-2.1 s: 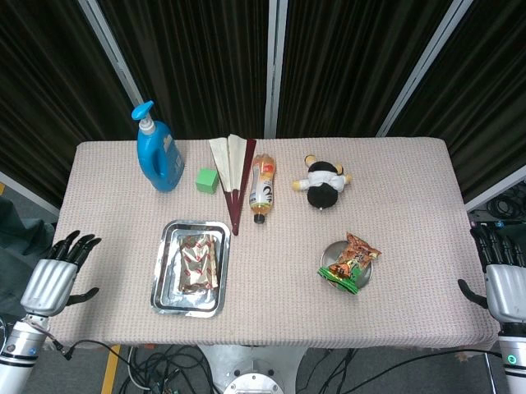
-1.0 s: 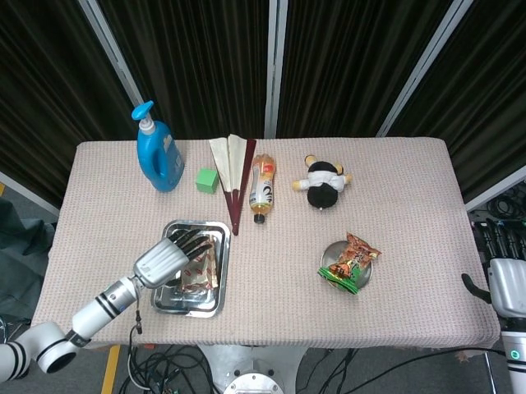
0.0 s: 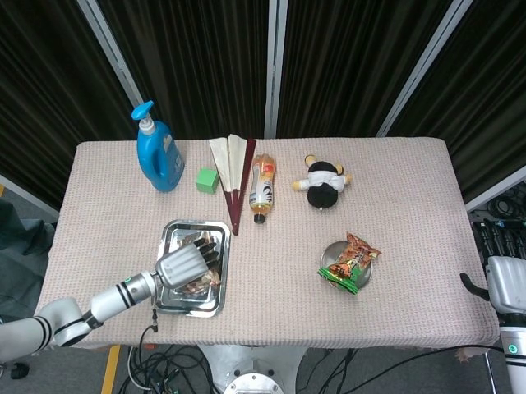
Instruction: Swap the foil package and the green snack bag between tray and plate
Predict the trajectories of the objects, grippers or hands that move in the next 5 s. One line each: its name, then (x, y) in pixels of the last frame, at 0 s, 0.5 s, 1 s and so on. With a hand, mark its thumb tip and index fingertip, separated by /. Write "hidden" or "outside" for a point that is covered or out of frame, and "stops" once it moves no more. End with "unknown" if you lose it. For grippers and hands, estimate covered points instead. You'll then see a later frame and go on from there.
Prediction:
gold foil package: (199, 264) (200, 264) (205, 263) (215, 269) (219, 267) (231, 268) (255, 278) (276, 297) (283, 307) stops
left robot hand: (200, 277)/(219, 263) (201, 276)/(219, 266) (202, 273)/(219, 264) (211, 278)/(227, 273) (213, 274)/(228, 266) (224, 277)/(239, 268) (248, 285)/(263, 277) (256, 291)/(284, 274) (200, 270)/(224, 234) (119, 257)/(122, 208) (79, 274)/(70, 224)
right robot hand: (460, 273)/(474, 222) (460, 274)/(474, 223) (461, 274)/(475, 223) (464, 274)/(478, 223) (467, 274)/(482, 224) (469, 274)/(486, 224) (473, 275)/(491, 226) (476, 276)/(496, 227) (451, 280)/(454, 229) (404, 283)/(385, 235) (369, 279)/(347, 244)

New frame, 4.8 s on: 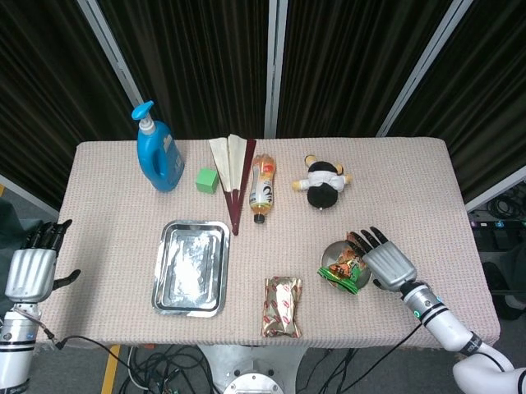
gold foil package: (283, 307) (283, 307) (283, 307) (283, 307) (283, 307) (283, 307) (283, 307) (283, 308) (287, 315) (306, 299) (333, 280)
green and orange snack bag: (350, 263) (350, 273) (339, 259) (308, 241) (293, 236) stops
left robot hand: (80, 271)/(71, 221) (78, 278)/(69, 228) (75, 280)/(65, 230) (70, 281)/(59, 231) (66, 282)/(55, 232) (70, 282)/(61, 232) (71, 282)/(62, 232) (71, 284)/(63, 234) (71, 285)/(64, 235) (74, 283)/(66, 233) (76, 281)/(69, 231)
right robot hand: (374, 281)/(347, 240) (361, 276)/(347, 251) (350, 259)/(338, 238) (315, 247)/(300, 221) (293, 256)/(264, 216) (290, 293)/(263, 267) (283, 308)/(256, 291) (279, 309)/(256, 295) (281, 310)/(268, 299) (303, 291)/(292, 276) (335, 273)/(324, 255)

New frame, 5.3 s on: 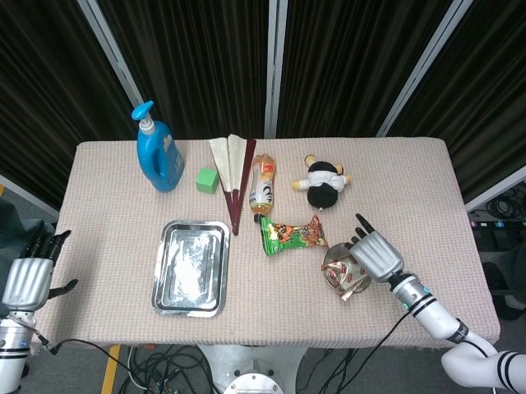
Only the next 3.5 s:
green and orange snack bag: (293, 236) (293, 236) (293, 236) (293, 236) (293, 236) (291, 238) (282, 236) (229, 240)
left robot hand: (77, 280)/(71, 231) (93, 272)/(89, 222) (158, 272)/(168, 224) (228, 273)/(250, 230) (266, 264)/(294, 224) (279, 254)/(298, 226) (272, 248)/(282, 230) (216, 255)/(225, 238)
right robot hand: (356, 265)/(346, 245) (361, 263)/(340, 228) (406, 245)/(396, 193) (434, 236)/(434, 177) (442, 236)/(446, 176) (446, 236)/(451, 176) (446, 236)/(451, 176) (438, 237)/(442, 178)

